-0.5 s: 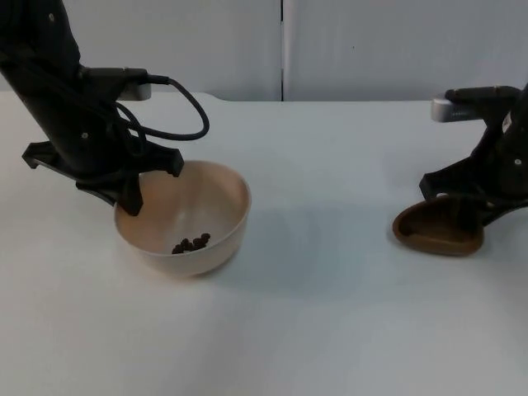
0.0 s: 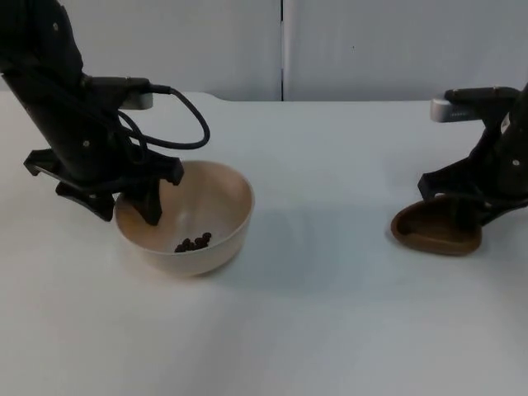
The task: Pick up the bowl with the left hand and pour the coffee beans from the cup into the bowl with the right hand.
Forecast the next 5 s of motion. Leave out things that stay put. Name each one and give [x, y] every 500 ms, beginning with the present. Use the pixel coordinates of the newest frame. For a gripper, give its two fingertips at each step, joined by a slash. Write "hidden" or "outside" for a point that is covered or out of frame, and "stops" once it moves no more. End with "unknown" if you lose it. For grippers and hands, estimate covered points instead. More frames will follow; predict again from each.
robot's left gripper: [115, 213]/[153, 216] [110, 190]/[153, 193] [75, 39]/[126, 40] outside outside outside outside outside outside outside outside
robot's right gripper: [463, 221]/[471, 220] [446, 222]/[485, 219] [461, 141]/[511, 139] outside outside outside outside outside outside outside outside

